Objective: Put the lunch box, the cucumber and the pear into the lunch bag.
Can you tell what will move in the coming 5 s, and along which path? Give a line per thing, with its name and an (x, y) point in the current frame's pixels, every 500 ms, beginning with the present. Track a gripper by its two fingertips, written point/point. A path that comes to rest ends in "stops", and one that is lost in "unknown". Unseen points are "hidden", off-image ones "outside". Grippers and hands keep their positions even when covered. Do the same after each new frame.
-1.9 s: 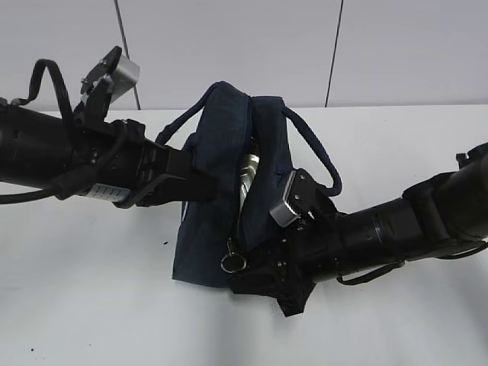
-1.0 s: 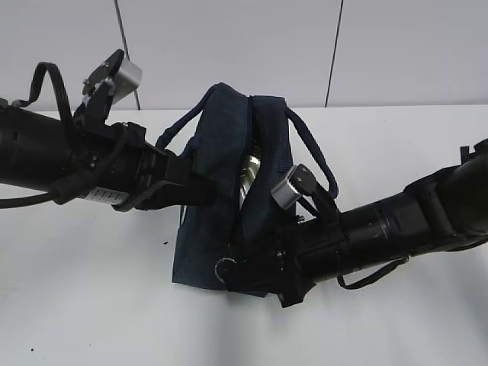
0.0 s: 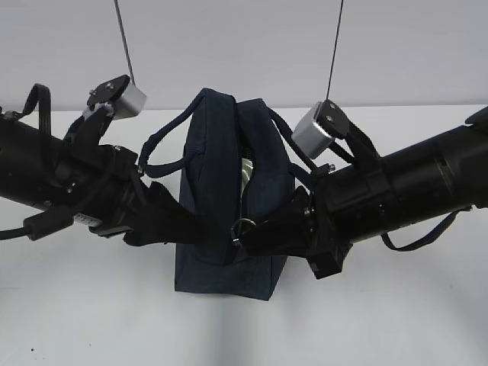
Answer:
dark blue lunch bag: (233, 194) (231, 196) (231, 198) (232, 199) (230, 207) (229, 220) (229, 226) (228, 232) stops
robot's left gripper: (189, 225)/(204, 232) (194, 225)/(210, 237) (209, 234)/(218, 237) (213, 241)/(214, 242) (207, 248)/(207, 249) (197, 279)/(197, 280) (196, 286)/(197, 287) (184, 254)/(202, 265) (173, 195)/(199, 193) (174, 155)/(202, 142) (191, 132)/(215, 120)
robot's right gripper: (241, 248)/(241, 247) (232, 203)/(232, 203) (231, 198)/(231, 198) (225, 150)/(225, 149) (222, 96)/(223, 96) (225, 80)/(226, 80) (246, 91)/(246, 91) (241, 93)/(241, 93) (239, 94)/(239, 94) stops

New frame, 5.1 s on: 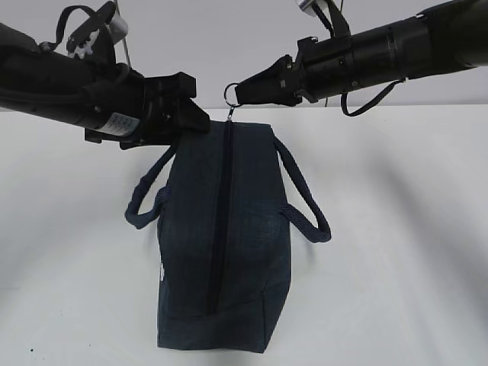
dark blue lunch bag: (226, 235) (222, 231) (221, 223) (211, 214) (211, 215) (207, 215) (203, 214) stops
robot's left gripper: (187, 135)/(209, 125) (204, 136)/(205, 135) (211, 125)/(212, 125) (215, 109)/(216, 108) (224, 112)/(225, 111) (219, 104)/(230, 100) (169, 72)/(189, 71) (56, 48)/(79, 51) outside outside outside
robot's right gripper: (236, 96)/(236, 96) (237, 96)/(237, 95) (246, 98)/(246, 98) (258, 109)/(258, 109) (263, 96)/(268, 94) (296, 88)/(307, 85) (348, 97)/(369, 92) (397, 90)/(426, 85) (464, 23)/outside outside outside

